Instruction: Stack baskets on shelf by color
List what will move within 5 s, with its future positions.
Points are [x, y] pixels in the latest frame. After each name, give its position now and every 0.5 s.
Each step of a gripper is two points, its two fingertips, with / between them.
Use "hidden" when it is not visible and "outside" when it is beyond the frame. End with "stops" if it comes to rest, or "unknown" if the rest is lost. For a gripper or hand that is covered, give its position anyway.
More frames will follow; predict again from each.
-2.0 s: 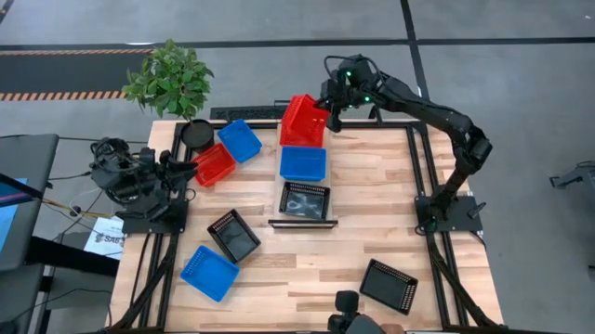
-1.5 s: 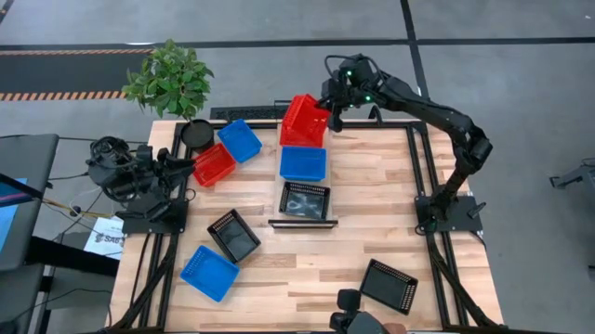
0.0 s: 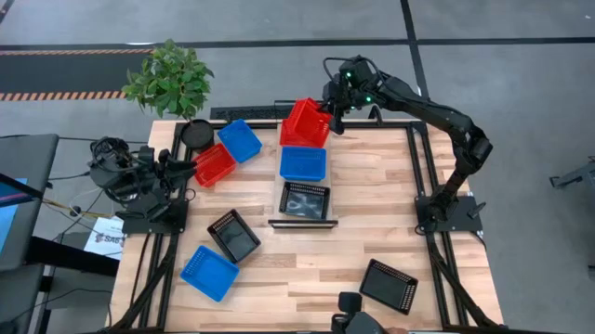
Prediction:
red plastic basket: [309, 122] [307, 123] [305, 125] [305, 124] [305, 123] [302, 127] [300, 129] [300, 129] [300, 130] [300, 133] [299, 135]
robot's right gripper: [316, 111]/[316, 110] [315, 112]/[316, 111] [313, 112]/[313, 111] [313, 115]/[313, 114] [314, 112]/[315, 109] [315, 111]/[315, 108] [311, 107]/[313, 101] [302, 104]/[305, 99] [302, 113]/[305, 108] [301, 111]/[305, 107] [311, 116]/[314, 110]

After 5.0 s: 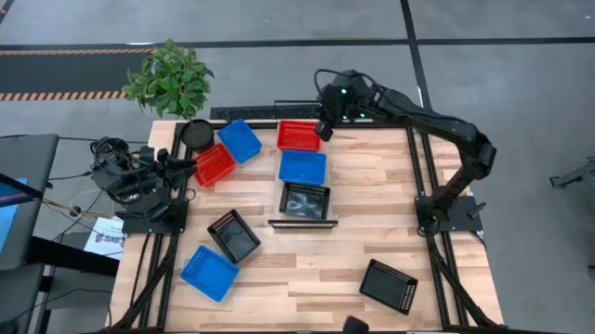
robot's left gripper: [197, 163]/[197, 169] [198, 165]/[199, 171] [198, 165]/[199, 172] [198, 169]/[198, 175] [199, 173]/[199, 179] [203, 176]/[204, 182] [206, 185]/[206, 191] stops
robot's right gripper: [311, 116]/[314, 110] [329, 149]/[332, 143] [344, 162]/[347, 155] [350, 170]/[353, 163] [347, 185]/[350, 177] [331, 183]/[334, 174] [271, 183]/[274, 173] [234, 178]/[236, 165] [222, 174]/[225, 161] [217, 152]/[221, 141] [236, 138]/[239, 128]

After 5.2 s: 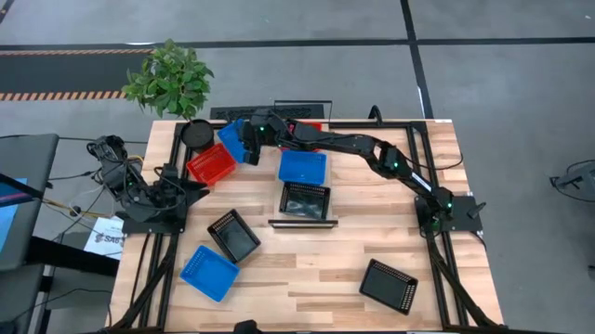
blue plastic basket: [240, 141] [240, 141] [240, 141] [240, 141] [240, 141] [240, 141] [239, 142] [245, 154] [251, 163] stops
robot's left gripper: [206, 185]/[209, 191] [206, 185]/[209, 191] [206, 180]/[208, 184] [213, 179]/[214, 179] [238, 170]/[238, 170] [241, 146]/[241, 146] [236, 147]/[236, 147] [247, 174]/[247, 174] [250, 176]/[250, 176] [233, 180]/[235, 186] [219, 175]/[221, 182]
robot's right gripper: [238, 139]/[240, 130] [239, 149]/[242, 140] [241, 152]/[243, 143] [255, 136]/[257, 125] [276, 128]/[279, 115] [285, 146]/[288, 134] [285, 151]/[288, 138] [286, 151]/[288, 138] [287, 152]/[290, 140] [271, 173]/[273, 157] [242, 180]/[242, 165]

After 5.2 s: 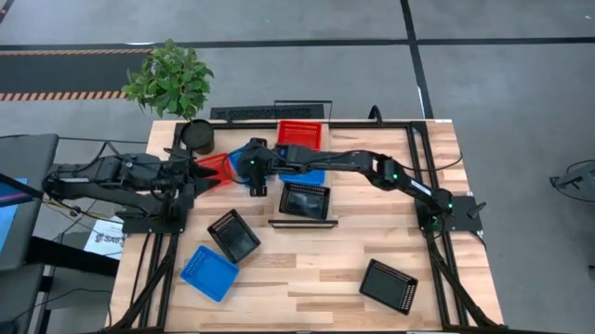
blue plastic basket: [250, 163] [250, 165] [250, 166] [250, 166] [250, 166] [250, 166] [250, 166] [253, 164] [257, 160] [250, 161] [257, 153]
robot's right gripper: [244, 177]/[244, 162] [245, 183]/[244, 169] [250, 184]/[248, 170] [252, 185]/[250, 172] [255, 184]/[253, 173] [256, 184]/[254, 173] [258, 184]/[256, 174] [258, 182]/[257, 176] [258, 179]/[258, 178] [251, 173]/[251, 173] [254, 153]/[253, 153]

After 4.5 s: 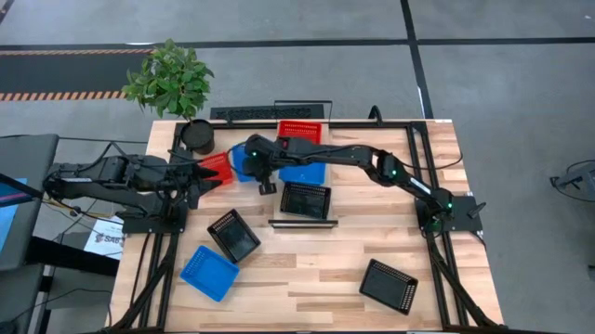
blue plastic basket: [250, 161] [257, 153] [298, 149] [302, 163] [303, 167] [304, 169] [304, 169] [304, 169] [304, 169] [305, 167] [306, 164]
robot's right gripper: [251, 173]/[251, 173] [254, 153]/[253, 153] [294, 139]/[294, 138] [308, 154]/[308, 154] [303, 158]/[303, 158] [307, 168]/[307, 164] [305, 172]/[304, 155] [298, 172]/[298, 157] [300, 177]/[300, 165] [299, 171]/[299, 170] [295, 173]/[295, 172]

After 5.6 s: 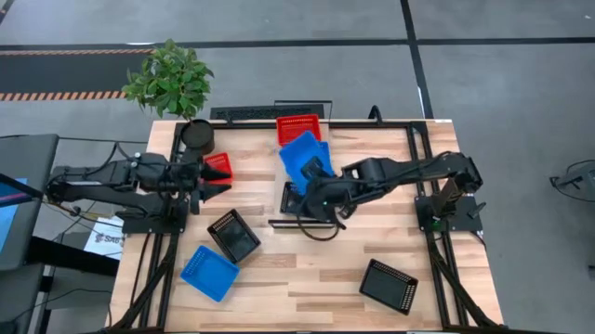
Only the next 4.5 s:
blue plastic basket: [307, 161] [311, 151] [309, 147] [308, 153] [306, 161] [308, 154] stops
robot's right gripper: [312, 186]/[312, 186] [332, 170]/[332, 170] [323, 167]/[323, 167] [328, 169]/[328, 169] [327, 174]/[327, 174] [329, 170]/[326, 170] [329, 170]/[326, 169] [333, 165]/[325, 162] [332, 171]/[329, 159] [335, 162]/[335, 161]

